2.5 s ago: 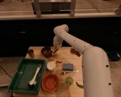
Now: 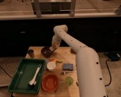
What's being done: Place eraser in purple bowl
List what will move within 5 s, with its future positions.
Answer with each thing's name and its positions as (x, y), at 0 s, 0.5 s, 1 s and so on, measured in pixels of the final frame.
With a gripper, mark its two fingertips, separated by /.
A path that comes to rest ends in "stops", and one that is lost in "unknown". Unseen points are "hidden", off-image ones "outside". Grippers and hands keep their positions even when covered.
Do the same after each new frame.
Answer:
whiteboard eraser: (53, 48) (53, 48) (53, 48) (52, 48) (51, 48) (50, 48) (49, 48) (48, 48) (48, 48) (48, 49) (47, 49)
robot's right gripper: (54, 47)/(54, 47) (54, 47)/(53, 47) (54, 47)/(53, 47) (54, 47)/(53, 46) (52, 47)/(52, 47) (51, 48)/(50, 47) (50, 48)/(49, 47) (49, 48)/(48, 48) (49, 48)/(48, 48) (50, 50)/(46, 47) (53, 51)/(44, 45)

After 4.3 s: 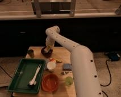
robot's right gripper: (49, 48)/(48, 47) (52, 51)/(45, 46) (53, 52)/(44, 45) (53, 52)/(44, 45) (53, 52)/(44, 45) (54, 51)/(45, 45) stops

